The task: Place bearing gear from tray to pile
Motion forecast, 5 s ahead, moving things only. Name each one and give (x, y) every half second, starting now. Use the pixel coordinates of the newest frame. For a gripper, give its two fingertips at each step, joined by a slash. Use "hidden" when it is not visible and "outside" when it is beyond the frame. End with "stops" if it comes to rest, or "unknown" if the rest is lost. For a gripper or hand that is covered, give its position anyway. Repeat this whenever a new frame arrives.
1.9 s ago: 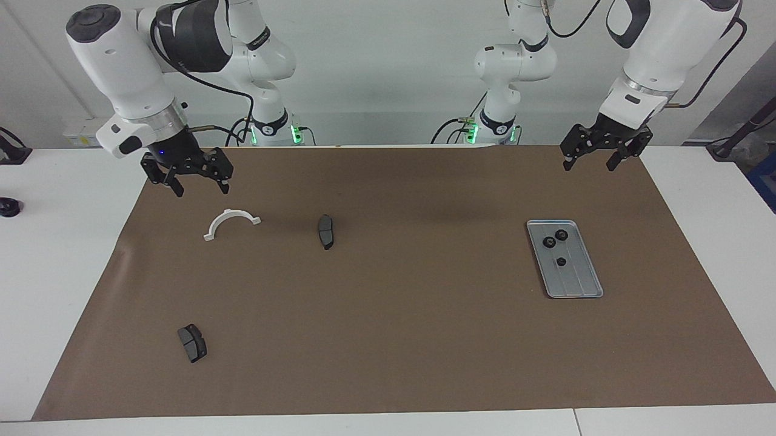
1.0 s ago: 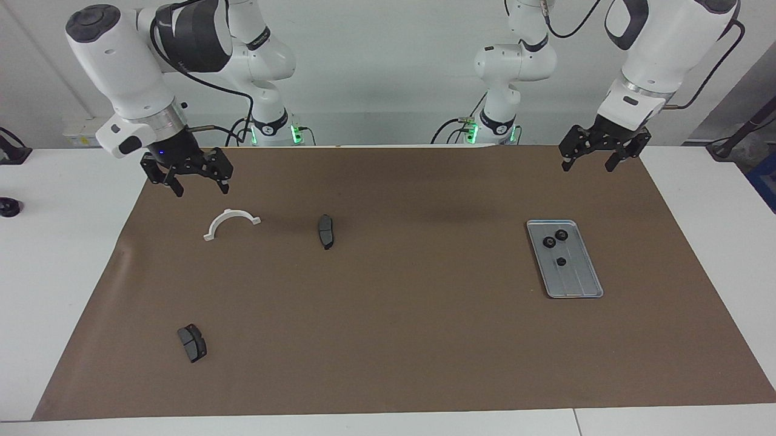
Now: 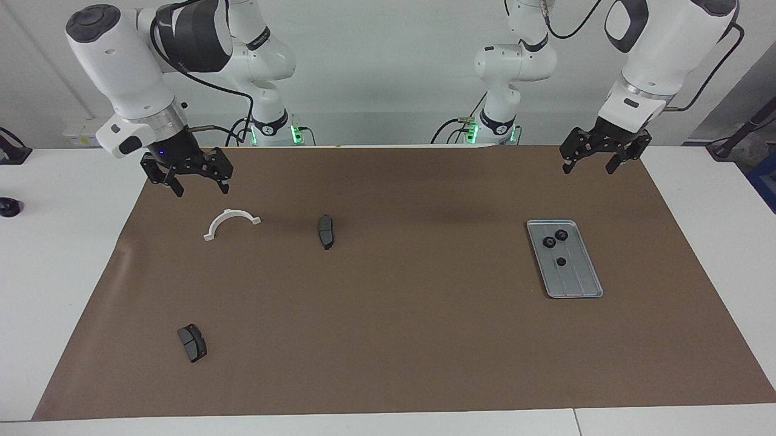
small black bearing gear: (561, 262) (561, 262) (561, 262) (561, 262) (561, 262) (561, 262) (561, 262) (561, 262) (562, 262) (539, 260) (476, 253)
robot's left gripper: (569, 170)/(609, 170) (579, 219)/(616, 216) (569, 259)/(601, 254) (565, 259)/(597, 254) (564, 259)/(595, 255) (562, 260)/(593, 256) (561, 268)/(579, 266) (558, 269)/(574, 267) (561, 268)/(568, 267) (567, 263)/(575, 262) (515, 253)/(522, 250)

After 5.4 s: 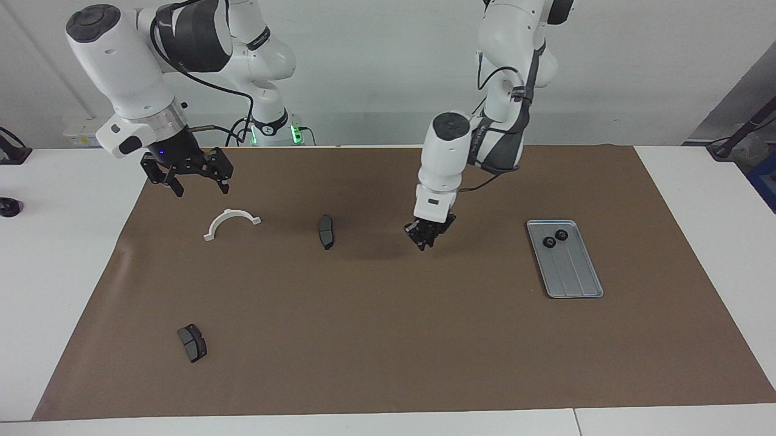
small black bearing gear: (422, 247) (402, 264) stops
robot's left gripper: (419, 250)/(426, 247) (400, 268)/(410, 263) (421, 271)/(445, 253) (528, 258)/(545, 232) (552, 253)/(568, 233) (544, 245)/(555, 233) (550, 248)/(560, 238) (550, 249)/(560, 239) (548, 250)/(556, 243) (552, 248)/(559, 242) (565, 236)/(573, 229)
robot's right gripper: (182, 193)/(224, 191) (182, 193)/(224, 191) (177, 192)/(219, 190) (173, 190)/(214, 189) (193, 197)/(234, 199) (268, 234)/(309, 233) (353, 255)/(390, 254) (383, 271)/(418, 271) (392, 268)/(425, 267) (389, 267)/(420, 267) (395, 269)/(414, 269)

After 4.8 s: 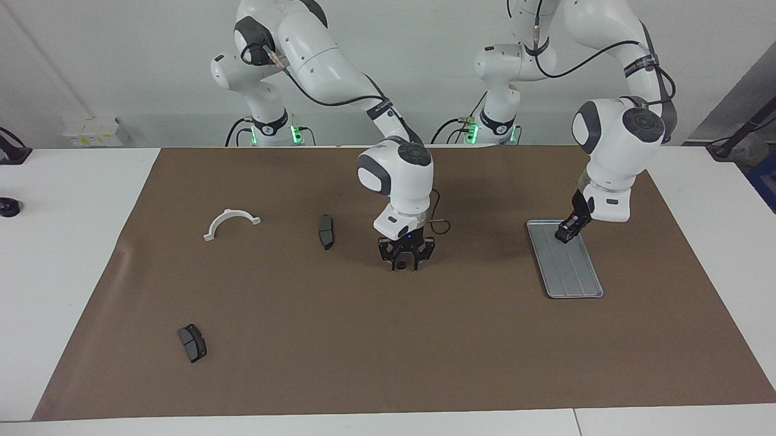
small black bearing gear: (401, 265) (402, 265) (401, 268) (377, 280) (290, 303) (213, 305) (200, 296) (209, 292) stops
large black bearing gear: (561, 236) (561, 235) (551, 237) (507, 247) (430, 258) (395, 267) stops
robot's left gripper: (565, 241)/(573, 234) (561, 233)/(570, 227) (556, 237)/(566, 231) (514, 250)/(525, 245) (423, 265)/(433, 260) (394, 273)/(402, 267) (393, 276)/(401, 270) (433, 267)/(452, 247) (538, 254)/(554, 231) (567, 248)/(583, 230) (558, 243)/(570, 230)
robot's right gripper: (393, 269)/(415, 269) (397, 269)/(410, 269) (400, 269)/(408, 269) (376, 281)/(385, 282) (282, 307)/(291, 309) (202, 304)/(212, 307) (192, 294)/(201, 297) (185, 285)/(215, 294) (268, 288)/(304, 293) (344, 273)/(379, 271) (378, 261)/(411, 256)

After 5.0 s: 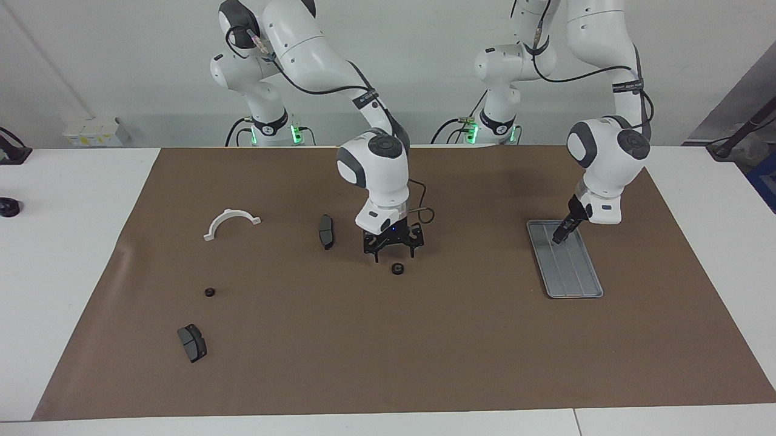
large black bearing gear: (398, 269) (398, 269) (398, 269) (398, 269) (398, 269) (399, 269) (385, 277) (322, 307) (257, 324) (244, 327) (245, 327)
large black bearing gear: (561, 235) (561, 235) (561, 235) (561, 235) (562, 235) (565, 232) (534, 227) (451, 238) (402, 257) (398, 269) (398, 269)
robot's left gripper: (558, 243)/(570, 230) (558, 242)/(568, 233) (559, 243)/(568, 234) (561, 241)/(570, 233) (562, 241)/(569, 235) (569, 237)/(578, 231) (542, 228)/(552, 223) (449, 240)/(458, 236) (393, 268)/(400, 262) (385, 278)/(398, 263) (415, 271)/(433, 252)
robot's right gripper: (378, 261)/(411, 257) (381, 262)/(410, 256) (387, 267)/(412, 260) (388, 271)/(407, 266) (392, 270)/(408, 266) (394, 270)/(406, 267) (386, 276)/(398, 273) (310, 309)/(323, 308) (244, 324)/(258, 325) (236, 324)/(253, 325) (275, 317)/(305, 316)

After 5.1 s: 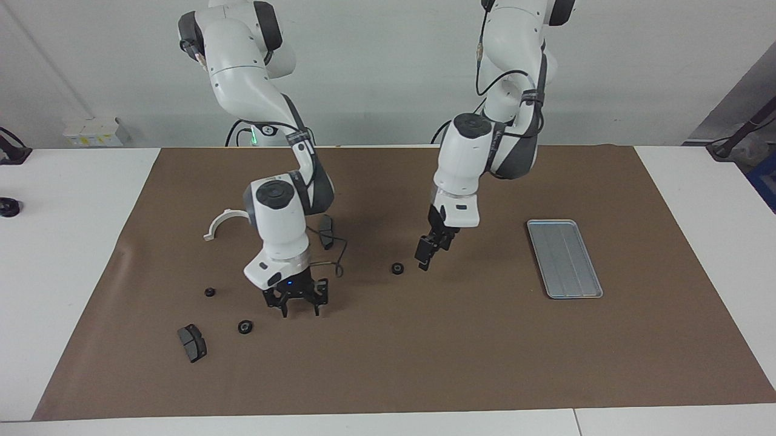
large black bearing gear: (398, 269) (398, 269) (398, 269) (396, 269) (372, 283) (320, 303) (291, 301) (270, 293) (250, 288) stops
robot's left gripper: (426, 269)/(445, 250) (508, 257)/(537, 246) (545, 235)/(581, 235) (558, 189)/(597, 191) (565, 163)/(607, 167) (564, 165)/(606, 169) (565, 166)/(606, 170) (569, 168)/(610, 171) (568, 169)/(608, 170) (563, 169)/(604, 171) (561, 170)/(601, 172)
robot's right gripper: (288, 315)/(318, 313) (372, 283)/(399, 278) (385, 273)/(409, 268) (392, 272)/(404, 270) (372, 284)/(385, 282) (311, 309)/(325, 308) (282, 301)/(296, 301) (257, 296)/(270, 299) (239, 284)/(259, 289) (218, 265)/(253, 275) (209, 227)/(246, 236)

